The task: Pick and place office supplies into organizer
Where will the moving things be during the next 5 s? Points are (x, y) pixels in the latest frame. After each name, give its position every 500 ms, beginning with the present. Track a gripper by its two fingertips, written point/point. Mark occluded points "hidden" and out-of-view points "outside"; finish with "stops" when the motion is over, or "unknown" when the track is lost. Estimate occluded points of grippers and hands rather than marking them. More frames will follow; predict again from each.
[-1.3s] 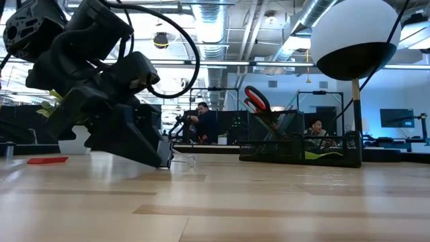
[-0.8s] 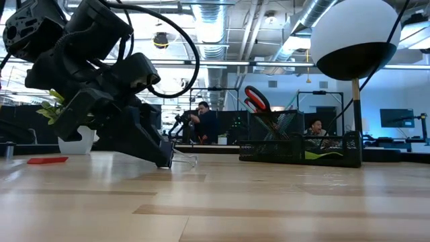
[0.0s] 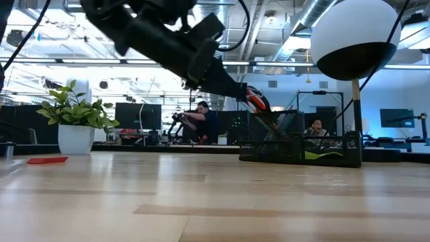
black binder clip: (249, 95) (255, 108) (261, 122) (267, 136) (265, 144) (263, 148) (259, 148) (252, 149) (241, 151) (219, 153) (198, 154)
black mesh desk organizer: (300, 141) (300, 141) (300, 141) (300, 141) (300, 141) (300, 141) (296, 141) (290, 141) (280, 140) (262, 139) (243, 138)
robot's left gripper: (242, 95)/(243, 95) (246, 96)/(246, 96) (273, 117)/(274, 117) (256, 134)/(258, 136) (259, 129)/(261, 131) (253, 133)/(253, 133) (258, 145)/(258, 145) (250, 147)/(250, 147) (227, 140)/(227, 140) (199, 141)/(199, 141) (181, 117)/(181, 117)

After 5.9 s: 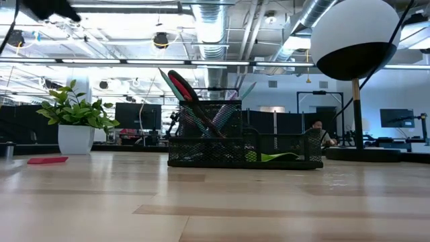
red eraser: (48, 160) (48, 160) (48, 160) (49, 159) (50, 159) (57, 156) (98, 134) (133, 130) (163, 138) (193, 145) (205, 148)
robot's left gripper: (83, 18)/(83, 18) (64, 91)/(64, 91) (52, 127)/(52, 127) (50, 154)/(52, 156) (53, 162)/(61, 164) (61, 159)/(64, 160) (94, 139)/(96, 138) (164, 98)/(165, 95) (220, 104)/(222, 103) (212, 123)/(216, 124) (207, 126)/(212, 128)

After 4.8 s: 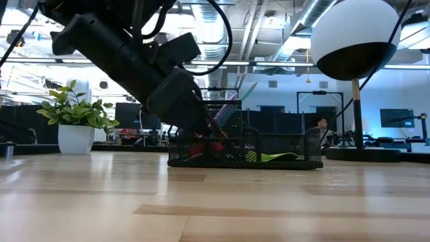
robot's left gripper: (204, 130)/(209, 132) (219, 87)/(224, 86) outside (70, 20)/(63, 10) outside outside outside outside (79, 19)/(67, 10) (81, 23)/(69, 15) (79, 34)/(68, 27)
robot's right gripper: outside outside outside outside outside outside (333, 5)/(333, 5) (332, 11)/(332, 11) (340, 19)/(340, 19) (352, 18)/(352, 18) (351, 40)/(351, 40)

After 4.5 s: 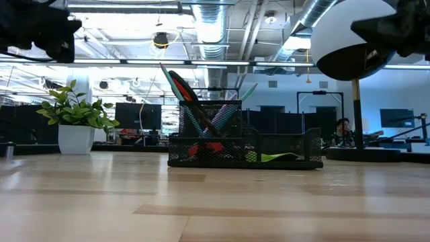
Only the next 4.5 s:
robot's left gripper: (81, 23)/(69, 15) (79, 34)/(68, 27) stops
robot's right gripper: (352, 18)/(352, 18) (351, 40)/(351, 40) stops

